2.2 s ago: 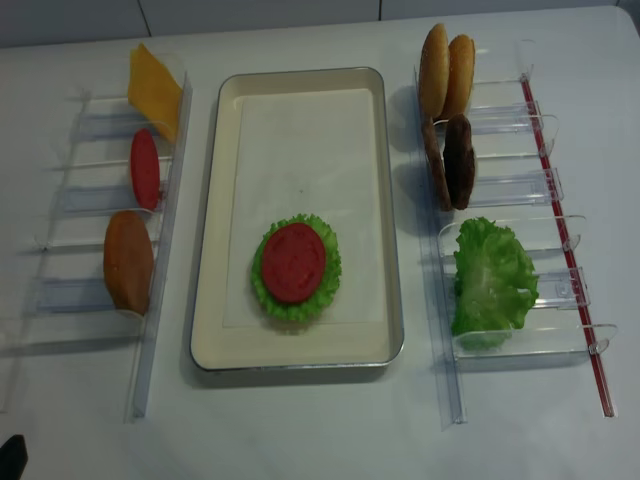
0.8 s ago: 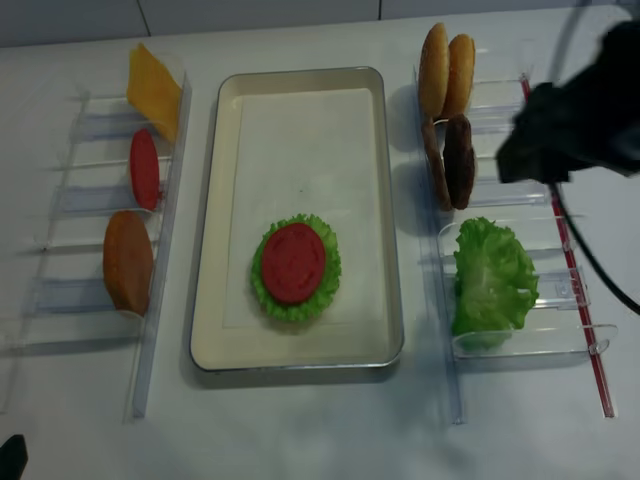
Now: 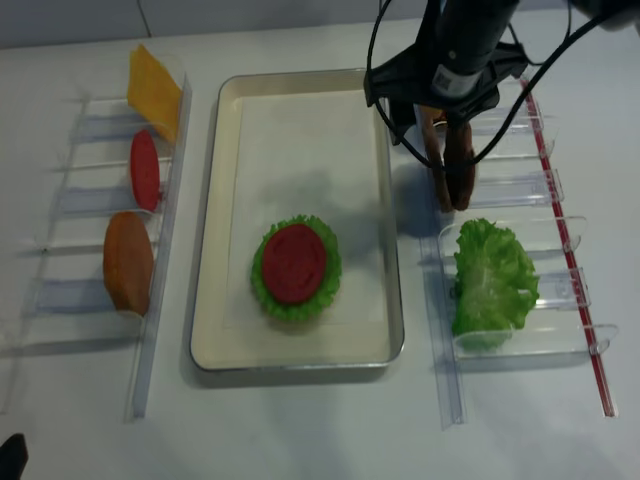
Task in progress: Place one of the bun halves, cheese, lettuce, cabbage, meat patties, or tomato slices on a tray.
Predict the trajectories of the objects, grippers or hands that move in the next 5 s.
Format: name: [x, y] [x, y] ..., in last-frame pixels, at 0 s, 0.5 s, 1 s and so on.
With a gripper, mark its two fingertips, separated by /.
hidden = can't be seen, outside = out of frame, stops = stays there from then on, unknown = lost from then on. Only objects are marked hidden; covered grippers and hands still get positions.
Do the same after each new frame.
brown meat patty: [436, 165] [436, 165] [438, 165] [436, 153] [429, 132] [369, 157] [311, 223] [290, 225] [287, 240] [287, 242] [287, 250]
right gripper: [395, 144]/[453, 138] [399, 160]/[455, 160] [418, 166]/[452, 169] [426, 150]/[445, 151] [420, 125]/[437, 125] [366, 149]/[379, 145] [311, 216]/[314, 210] [297, 221]/[294, 213] [295, 236]/[291, 228] [294, 237]/[290, 229] [296, 245]/[292, 237]

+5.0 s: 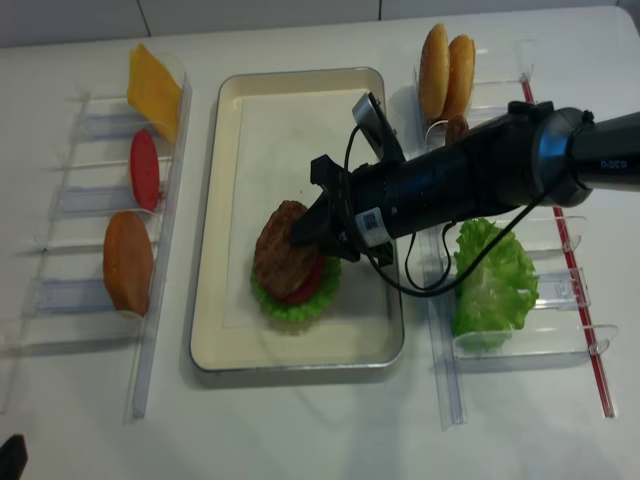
right gripper: [296, 245]/[292, 237] [294, 248]/[289, 240] [293, 250]/[288, 242] [296, 254]/[291, 246] [307, 258]/[300, 245] [327, 253]/[314, 233] [345, 249]/[330, 229] [382, 244]/[362, 229] outside outside outside

